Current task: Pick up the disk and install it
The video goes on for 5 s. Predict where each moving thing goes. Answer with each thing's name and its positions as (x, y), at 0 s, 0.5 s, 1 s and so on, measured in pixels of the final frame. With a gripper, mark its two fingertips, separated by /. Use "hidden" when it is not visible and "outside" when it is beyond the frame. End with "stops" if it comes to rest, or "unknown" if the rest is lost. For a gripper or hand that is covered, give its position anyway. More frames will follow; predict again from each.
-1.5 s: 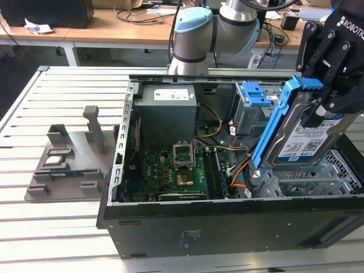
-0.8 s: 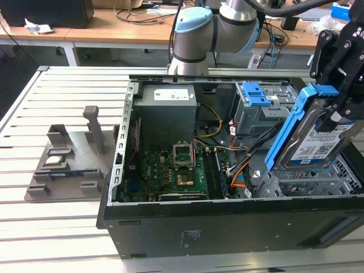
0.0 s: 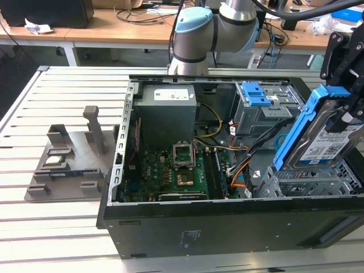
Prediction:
hard disk in blue caddy: (330, 130) (330, 131) (330, 132) (329, 133) (329, 134) (326, 139) (323, 143) (319, 148) (317, 151) (316, 152) (315, 153)
gripper: (324, 112)/(335, 125) (325, 112)/(336, 125) (327, 112)/(337, 126) (326, 115)/(335, 128) (325, 118)/(334, 131) (322, 122)/(331, 135) (318, 126)/(327, 140) (315, 132)/(323, 145) (313, 135)/(321, 148) (312, 136)/(320, 149) (311, 137)/(319, 150)

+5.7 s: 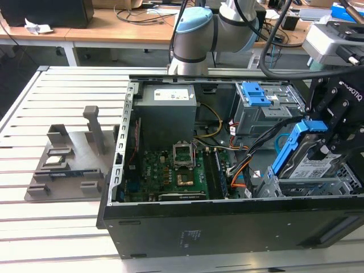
hard disk in blue caddy: (313, 156) (308, 163) (303, 170) (298, 177) (295, 183) stops
gripper: (309, 141)/(317, 154) (309, 141)/(316, 154) (307, 137)/(319, 157) (309, 143)/(315, 152) (312, 147)/(312, 148) (312, 147)/(312, 148) (316, 147)/(316, 148) (323, 146)/(323, 147) stops

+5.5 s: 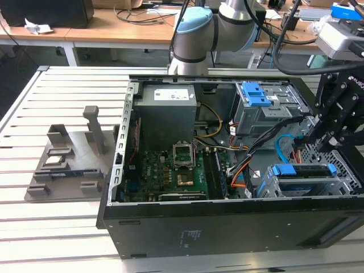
red and orange power cable with black plug: (299, 148) (299, 148) (299, 148) (299, 148) (299, 149) (299, 149) (301, 151) (304, 154) (307, 157) stops
gripper: (317, 135)/(325, 147) (310, 130)/(317, 141) (308, 132)/(315, 142) (309, 134)/(315, 145) (310, 136)/(314, 143) (311, 138)/(313, 141) (312, 140)/(314, 143) (318, 149)/(320, 152) (321, 157)/(323, 160) stops

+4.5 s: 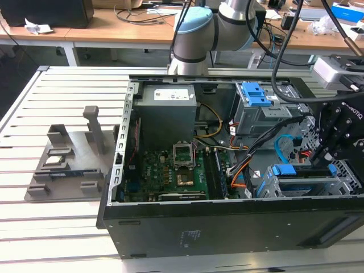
gripper: (320, 159)/(322, 162) (319, 159)/(321, 162) (319, 160)/(321, 163) (318, 161)/(320, 164) (318, 161)/(320, 164) (319, 157)/(323, 163) (328, 148)/(328, 149) (334, 141)/(334, 141) (332, 138)/(337, 144) (323, 129)/(331, 140) (295, 133)/(302, 143)

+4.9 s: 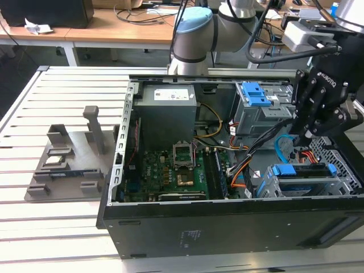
blue SATA data cable: (286, 146) (286, 146) (286, 146) (289, 150) (292, 152) (294, 153) stops
gripper: (296, 132)/(303, 143) (295, 133)/(301, 143) (297, 137)/(299, 140) (301, 144)/(302, 146) (304, 155)/(306, 158) (310, 158)/(312, 161) stops

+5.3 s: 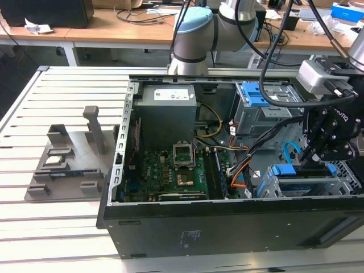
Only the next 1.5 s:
gripper: (308, 159)/(310, 162) (307, 161)/(309, 163) (306, 158)/(310, 165) (315, 144)/(317, 146)

